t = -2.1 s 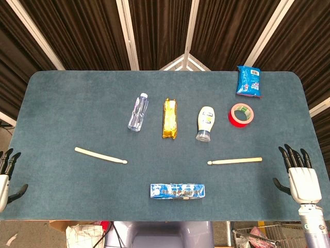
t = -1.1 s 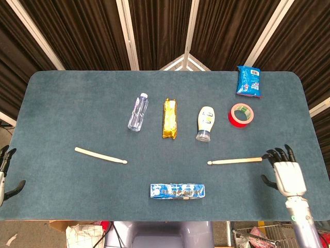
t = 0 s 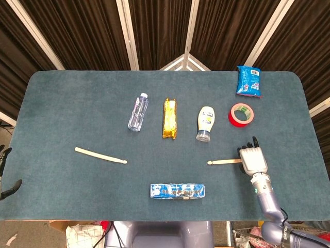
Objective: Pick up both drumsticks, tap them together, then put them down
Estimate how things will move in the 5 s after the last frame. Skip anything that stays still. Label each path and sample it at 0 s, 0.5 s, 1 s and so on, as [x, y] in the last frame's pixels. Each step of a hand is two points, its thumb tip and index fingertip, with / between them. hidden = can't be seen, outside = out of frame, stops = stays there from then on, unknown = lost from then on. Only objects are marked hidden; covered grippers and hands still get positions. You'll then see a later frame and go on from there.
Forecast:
wooden drumstick: [235, 161] [235, 161] [235, 161] [234, 161] [233, 161] [232, 161] [229, 160] [226, 156] [226, 145] [226, 136] [229, 134]
left robot hand: [21, 180]/[11, 148] [23, 180]/[13, 149] [24, 181]/[15, 149] [25, 181]/[17, 149] [26, 181]/[18, 149] [25, 181]/[17, 150] [25, 181]/[17, 149] [27, 176]/[21, 146] [37, 166]/[38, 141] [56, 158]/[61, 142] [72, 154]/[77, 145]
right robot hand: [241, 166]/[239, 154] [241, 166]/[239, 156] [240, 165]/[238, 156] [239, 165]/[238, 157] [239, 165]/[237, 158] [238, 165]/[237, 158] [235, 163]/[234, 157] [229, 159]/[229, 152] [226, 149]/[228, 142] [226, 140]/[229, 133] [229, 137]/[231, 131]

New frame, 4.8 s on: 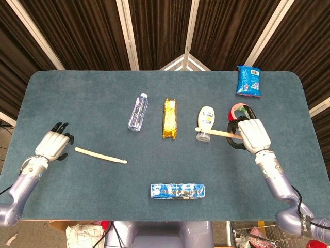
wooden drumstick: [101, 156] [101, 156] [101, 156] [101, 157] [101, 157] [101, 151] [100, 150] [103, 143] [111, 134] [138, 133] [154, 136]
wooden drumstick: [226, 134] [232, 133] [232, 133] [232, 133] [232, 133] [232, 133] [233, 133] [232, 130] [227, 126] [215, 122] [199, 121]
left robot hand: [67, 154]/[72, 143] [80, 153]/[84, 147] [83, 155]/[87, 148] [86, 156]/[90, 150] [86, 156]/[89, 150] [85, 156]/[88, 149] [85, 154]/[87, 148] [89, 148]/[90, 141] [97, 139]/[96, 134] [125, 139]/[123, 133] [142, 141]/[140, 135]
right robot hand: [227, 138]/[229, 132] [232, 136]/[234, 130] [232, 136]/[234, 131] [232, 137]/[234, 131] [233, 136]/[235, 131] [233, 137]/[235, 131] [233, 137]/[236, 131] [233, 134]/[235, 128] [230, 130]/[232, 124] [218, 126]/[220, 120] [203, 126]/[205, 119]

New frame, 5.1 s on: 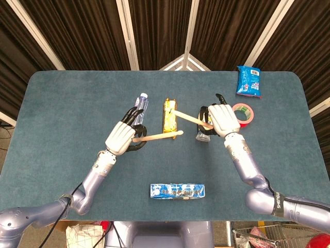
wooden drumstick: [156, 137] [159, 137] [159, 135] [162, 135] [166, 134] [171, 132] [174, 134] [162, 154] [146, 149] [107, 151] [98, 156]
wooden drumstick: [196, 121] [184, 119] [188, 115] [194, 120] [197, 125] [192, 131] [190, 132] [189, 134] [203, 131] [227, 139] [233, 155]
left robot hand: [145, 142]/[143, 136] [148, 142]/[146, 136] [147, 140]/[146, 134] [150, 140]/[148, 135] [154, 139]/[152, 134] [159, 137]/[156, 132] [163, 139]/[161, 133] [161, 141]/[161, 135] [142, 135]/[142, 129] [98, 141]/[98, 137] [88, 151]/[87, 146]
right robot hand: [200, 126]/[201, 119] [188, 125]/[191, 119] [193, 122]/[197, 118] [200, 127]/[204, 121] [201, 132]/[205, 126] [197, 138]/[200, 131] [195, 139]/[197, 132] [195, 141]/[197, 134] [208, 138]/[211, 132] [230, 145]/[233, 138] [239, 159]/[240, 154]

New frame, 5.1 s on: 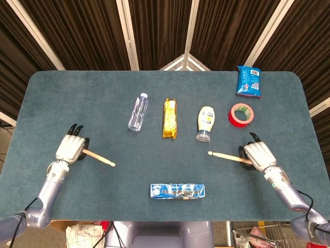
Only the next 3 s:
wooden drumstick: [96, 157] [106, 149] [107, 140] stops
left robot hand: [86, 153]/[85, 148] [93, 153]/[98, 136] [86, 154]/[90, 131] [63, 164]/[65, 139] [49, 172]/[47, 146] [45, 173]/[43, 146] [40, 178]/[37, 149]
right robot hand: [241, 162]/[241, 157] [243, 161]/[244, 154] [244, 161]/[245, 155] [242, 161]/[242, 155] [241, 161]/[238, 145] [248, 161]/[246, 131] [268, 172]/[270, 140]

